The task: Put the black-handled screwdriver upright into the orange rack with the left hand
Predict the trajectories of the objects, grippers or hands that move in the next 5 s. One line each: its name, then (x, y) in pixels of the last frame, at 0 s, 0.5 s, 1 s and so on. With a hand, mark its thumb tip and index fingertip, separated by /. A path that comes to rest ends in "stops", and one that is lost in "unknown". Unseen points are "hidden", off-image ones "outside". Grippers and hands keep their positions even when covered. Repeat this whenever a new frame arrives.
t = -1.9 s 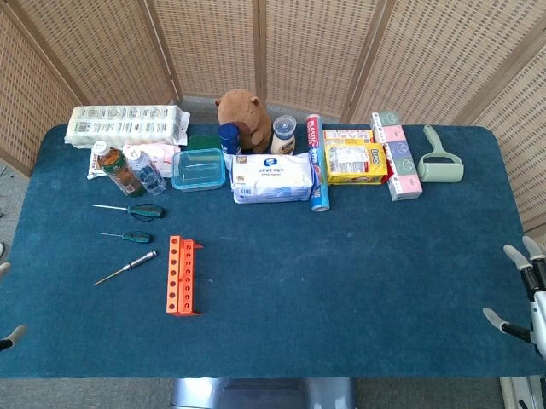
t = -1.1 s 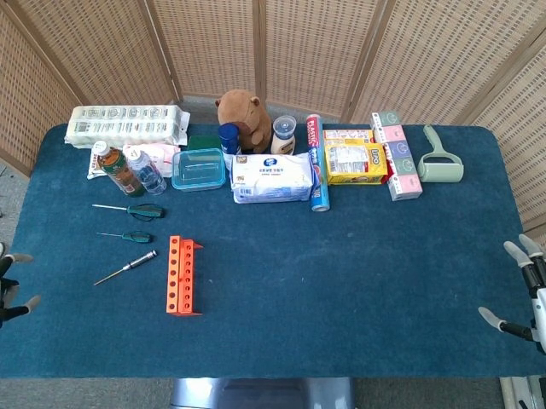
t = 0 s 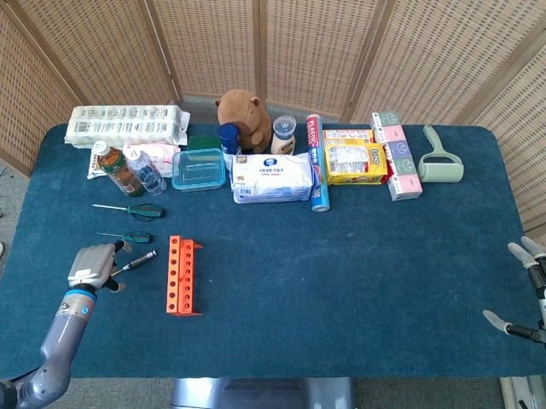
black-handled screwdriver: (130, 266) (130, 266) (130, 266) (130, 265) (134, 256) (137, 248) stops
left hand: (124, 286)/(130, 250) (136, 282)/(143, 246) (142, 282)/(148, 249) (146, 284)/(152, 251) (150, 287)/(158, 253) (150, 277)/(160, 248) (145, 266)/(155, 244) (144, 269)/(155, 249) (147, 269)/(157, 251) (148, 267)/(157, 251) (149, 264)/(156, 253)

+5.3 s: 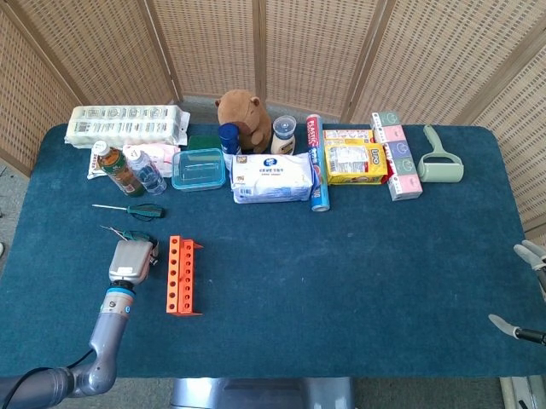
black-handled screwdriver: (137, 248) (138, 248) (136, 248) (122, 252) (107, 260) (124, 258) (146, 252) (151, 245) (153, 241) (155, 239) (159, 241)
left hand: (150, 262)/(155, 255) (151, 260)/(156, 255) (147, 259)/(152, 255) (129, 259)/(134, 254) (111, 260)/(117, 254) (119, 261)/(128, 255) (130, 256)/(140, 249) (135, 249)/(145, 242) (137, 244)/(147, 236) (140, 242)/(150, 235) (143, 244)/(154, 236)
right hand: (490, 316)/(515, 247) (490, 317)/(515, 247) (489, 320)/(513, 249) (485, 321)/(507, 250) (480, 321)/(500, 251) (479, 321)/(499, 251) (476, 321)/(495, 251) (478, 320)/(498, 249) (479, 319)/(499, 249) stops

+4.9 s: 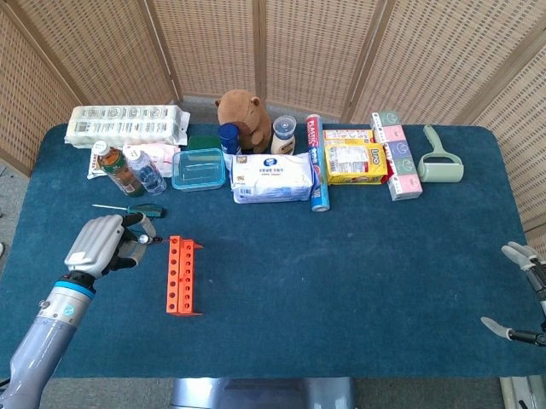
black-handled screwdriver: (158, 240) (161, 240) (163, 238) (163, 235) (166, 233) (169, 234) stops
left hand: (142, 244)/(153, 236) (146, 243)/(156, 235) (148, 241)/(156, 231) (147, 234)/(155, 225) (151, 231)/(158, 222) (155, 232)/(162, 223) (157, 234)/(164, 225) (158, 234)/(165, 226) (157, 235)/(164, 227) (157, 234)/(165, 221) (155, 228)/(164, 207)

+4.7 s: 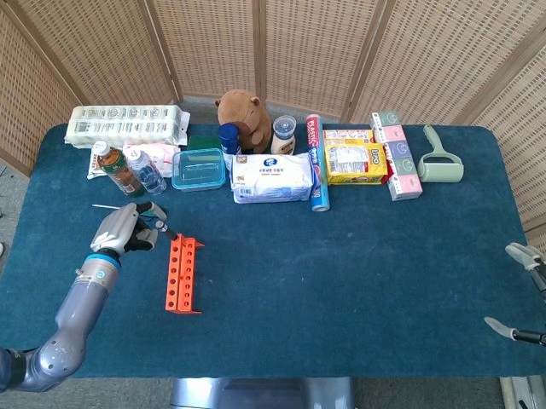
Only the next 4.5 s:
left hand: (156, 231)/(165, 217) (154, 226)/(163, 200) (148, 239)/(159, 214) (153, 243)/(161, 216) (158, 246)/(167, 221) (145, 243)/(154, 217) (152, 249)/(160, 224) (157, 248)/(165, 223) (151, 248)/(155, 202) (74, 277)/(71, 217)

